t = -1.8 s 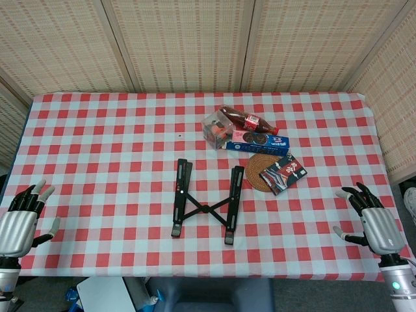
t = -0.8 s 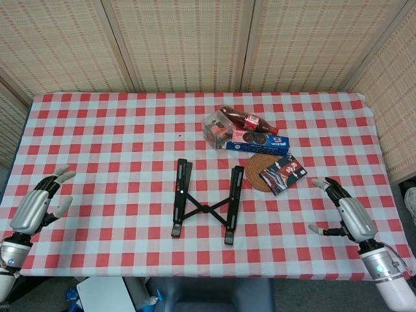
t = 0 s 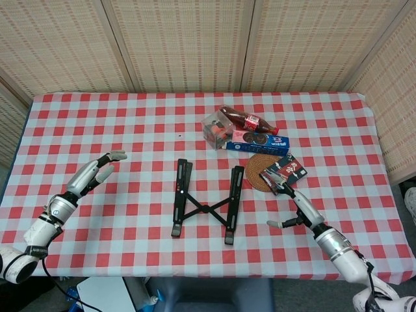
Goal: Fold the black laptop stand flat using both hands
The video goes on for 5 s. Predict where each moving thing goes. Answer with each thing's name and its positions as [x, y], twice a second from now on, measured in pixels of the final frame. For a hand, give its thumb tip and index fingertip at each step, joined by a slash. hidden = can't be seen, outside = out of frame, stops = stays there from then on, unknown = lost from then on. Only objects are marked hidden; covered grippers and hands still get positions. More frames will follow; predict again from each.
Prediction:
black folding laptop stand: [207, 202] [207, 202] [186, 208] [180, 211] [179, 211] [177, 214] [176, 216] stops
left robot hand: [113, 166]/[127, 157] [114, 162]/[128, 155] [112, 158]/[126, 154] [122, 160]/[140, 164] [127, 160]/[150, 172] [120, 171]/[147, 183] [109, 194]/[138, 205] [107, 201]/[136, 211] [104, 204]/[134, 214] [103, 204]/[131, 213] [107, 214]/[129, 209]
right robot hand: [267, 222]/[268, 174] [239, 215]/[243, 173] [214, 222]/[219, 179] [212, 220]/[213, 177] [208, 220]/[209, 175] [212, 235]/[209, 187] [224, 249]/[209, 196] [212, 247]/[197, 194] [207, 251]/[191, 202] [206, 256]/[191, 213] [207, 254]/[193, 213]

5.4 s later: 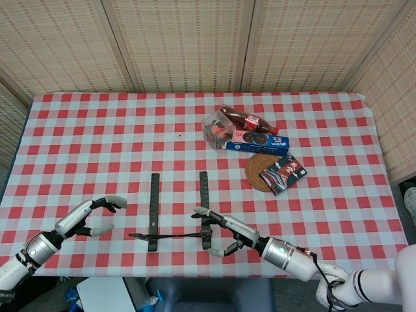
left robot hand: [113, 226]/[127, 203] [120, 244]/[129, 216] [133, 244]/[138, 225] [142, 242]/[144, 229] [147, 243]/[148, 232] [150, 241]/[151, 233] [148, 239]/[150, 232] [144, 239]/[148, 231] [141, 239]/[144, 232] stops
right robot hand: [208, 250]/[194, 209] [215, 235]/[203, 191] [222, 231]/[211, 188] [224, 233]/[213, 189] [226, 233]/[214, 190] [227, 233]/[215, 190] [226, 235]/[215, 191] [226, 237]/[214, 193] [226, 236]/[214, 193] [226, 237]/[215, 193] [226, 242]/[213, 206]

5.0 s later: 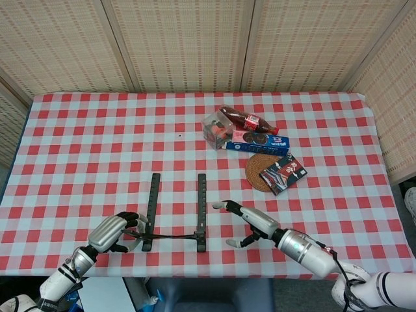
left robot hand: [141, 239]/[143, 232] [141, 239]/[143, 232] [141, 238]/[144, 231] [141, 238]/[143, 231] [141, 239]/[143, 231] [141, 239]/[144, 231] [138, 240]/[146, 223] [126, 236]/[137, 212] [121, 221]/[133, 195] [121, 205]/[135, 179] [133, 199]/[150, 171]
right robot hand: [226, 242]/[213, 206] [218, 243]/[211, 227] [209, 246]/[205, 231] [204, 242]/[202, 230] [203, 242]/[202, 229] [203, 242]/[202, 230] [202, 245]/[190, 210] [198, 226]/[191, 181] [204, 222]/[191, 178] [212, 224]/[190, 185] [216, 231]/[185, 207]

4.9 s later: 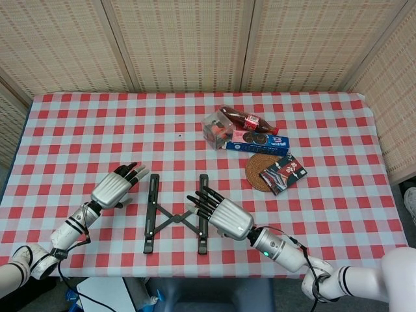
left robot hand: [132, 199]/[149, 170] [136, 199]/[153, 172] [137, 201]/[155, 173] [138, 201]/[155, 173] [142, 204]/[157, 175] [144, 206]/[158, 176] [148, 210]/[163, 179] [147, 211]/[162, 179] [125, 199]/[133, 165] [114, 200]/[120, 165] [108, 201]/[114, 165]
right robot hand: [218, 231]/[187, 206] [211, 230]/[181, 209] [207, 230]/[177, 211] [205, 230]/[174, 213] [203, 230]/[172, 212] [199, 229]/[167, 210] [194, 228]/[162, 209] [189, 228]/[157, 213] [188, 230]/[156, 220] [188, 229]/[152, 226] [188, 230]/[151, 232]

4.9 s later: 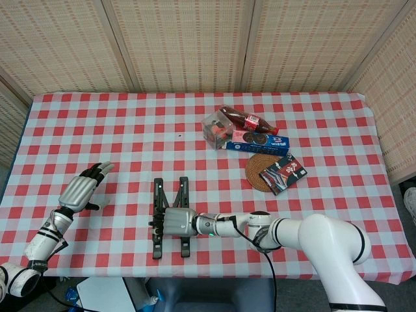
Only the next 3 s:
left robot hand: [109, 201]/[114, 165] [107, 201]/[112, 164] [107, 201]/[112, 165] [107, 201]/[112, 166] [107, 201]/[113, 165] [96, 201]/[97, 160] [78, 202]/[75, 162]
right robot hand: [188, 230]/[151, 231] [188, 230]/[150, 232] [187, 230]/[151, 232] [183, 231]/[155, 232] [183, 231]/[143, 229] [205, 216]/[169, 198] [269, 200]/[253, 166]

